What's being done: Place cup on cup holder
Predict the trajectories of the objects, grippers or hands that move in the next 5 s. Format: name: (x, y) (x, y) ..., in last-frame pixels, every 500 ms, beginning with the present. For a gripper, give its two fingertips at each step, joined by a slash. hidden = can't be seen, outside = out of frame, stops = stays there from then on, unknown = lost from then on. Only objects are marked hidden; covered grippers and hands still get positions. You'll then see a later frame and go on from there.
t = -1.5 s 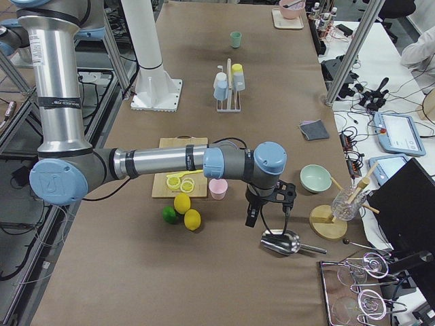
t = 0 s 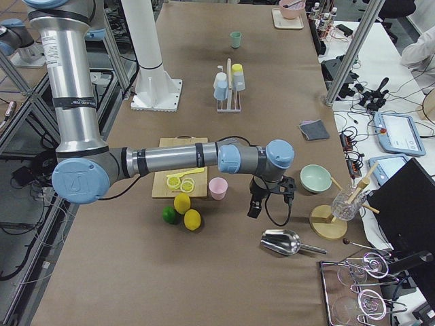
robot's left gripper: outside outside outside (251, 0)/(253, 7) (249, 15)/(248, 22) (246, 28)/(245, 35) (243, 33)/(241, 40) (244, 34)/(243, 40) (246, 35)/(245, 42) (244, 39)/(244, 45) (240, 42)/(240, 47)
robot's right gripper: (253, 194)/(250, 215) (256, 188)/(254, 208) (257, 178)/(256, 196) (250, 175)/(249, 192) (240, 179)/(240, 197) (235, 180)/(235, 198) (231, 180)/(230, 197) (227, 181)/(226, 198) (223, 181)/(223, 198) (220, 183)/(219, 200) (217, 185)/(217, 200)

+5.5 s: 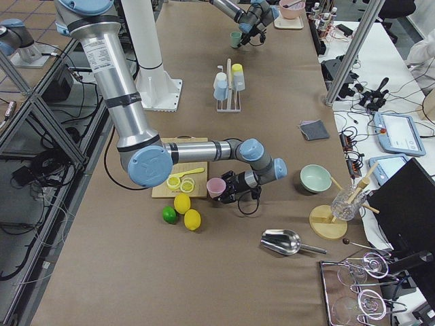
pink cup: (216, 188) (221, 187) (228, 183) (236, 170) (244, 157) (250, 144) (253, 129) (251, 119) (250, 111) (249, 104) (249, 96)
green cup: (235, 39) (235, 39) (235, 39) (235, 37) (235, 36) (236, 32) (240, 23) (247, 17) (249, 17) stops
robot's left gripper: (238, 41)/(238, 47) (236, 41)/(236, 47) (235, 41)/(234, 46) (232, 43)/(232, 47) (232, 41)/(232, 45) (235, 34)/(234, 39) (241, 26)/(238, 30) (250, 19)/(244, 24) (260, 16)/(253, 21) (263, 18)/(256, 23) (259, 21)/(253, 24)
robot's right gripper: (214, 187)/(214, 200) (217, 186)/(216, 199) (228, 180)/(229, 194) (241, 160)/(242, 174) (248, 144)/(249, 159) (253, 133)/(255, 146) (257, 116)/(259, 128) (251, 109)/(256, 117) (250, 104)/(256, 110) (243, 99)/(251, 104) (244, 89)/(253, 92)

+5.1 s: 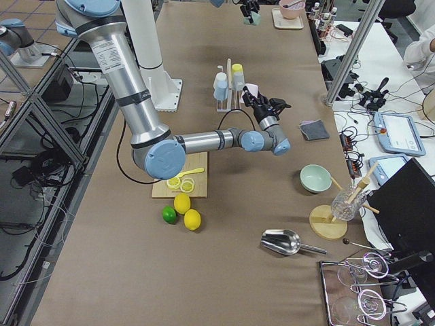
pink cup: (249, 94) (247, 90) (246, 86) (245, 81) (245, 77) (243, 76) (241, 74) (240, 75) (239, 77) (238, 81) (238, 88)
robot's right gripper: (245, 87)/(255, 89) (246, 81)/(257, 80) (241, 81)/(252, 78) (238, 79)/(249, 75) (239, 74)/(250, 70) (240, 71)/(250, 67) (236, 70)/(247, 66) (233, 71)/(243, 67) (231, 71)/(241, 68) (231, 73)/(245, 69) (238, 74)/(253, 70)

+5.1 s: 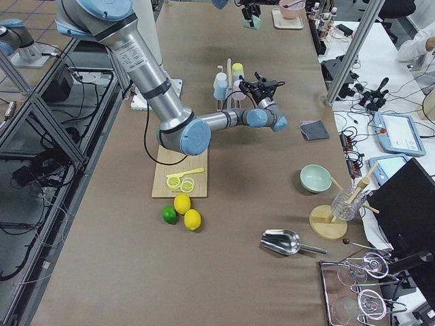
green cup: (252, 22) (252, 18) (251, 14) (240, 25) (228, 36) (217, 48) (218, 50) (219, 53) (220, 55) (221, 58) (222, 59)
robot's left gripper: (259, 25)/(253, 27) (262, 22)/(255, 23) (261, 16)/(252, 16) (243, 32)/(234, 32) (230, 41)/(221, 44) (226, 45)/(217, 49) (227, 48)/(218, 51) (228, 50)/(220, 54) (229, 55)/(220, 58) stops
robot's right gripper: (240, 76)/(254, 73) (242, 93)/(254, 96) (243, 102)/(250, 113) (244, 108)/(244, 124) (239, 116)/(240, 134) (235, 136)/(238, 154) (229, 162)/(235, 179) (227, 183)/(233, 202) (222, 199)/(226, 219) (218, 209)/(222, 230) (222, 210)/(226, 231)

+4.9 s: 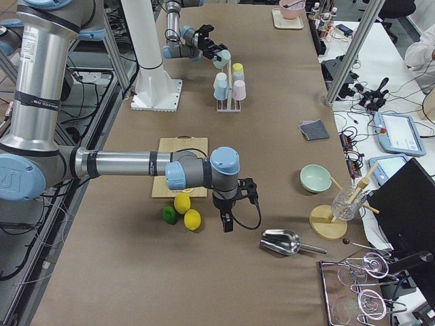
green cup: (222, 59) (222, 60) (222, 61) (221, 66) (220, 71) stops
robot's left gripper: (230, 56)/(222, 60) (231, 58)/(223, 62) (230, 59)/(222, 63) (230, 57)/(219, 63) (232, 52)/(220, 57) (247, 30)/(237, 37) (276, 19)/(266, 31) (287, 14)/(281, 27) (280, 13)/(274, 25) (266, 12)/(263, 20) (258, 1)/(260, 7)
robot's right gripper: (222, 209)/(226, 230) (220, 213)/(218, 235) (214, 223)/(211, 245) (211, 225)/(208, 248) (212, 223)/(209, 246) (216, 220)/(213, 243) (227, 214)/(224, 236) stops

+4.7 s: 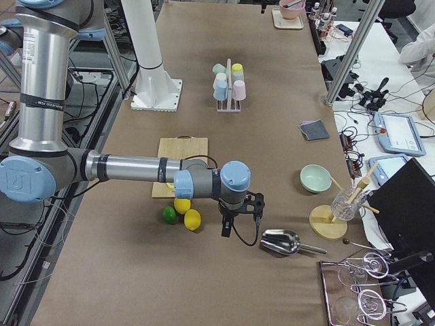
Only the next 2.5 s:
robot's left gripper: (263, 7)/(262, 14) outside/(256, 3) outside/(251, 0) stops

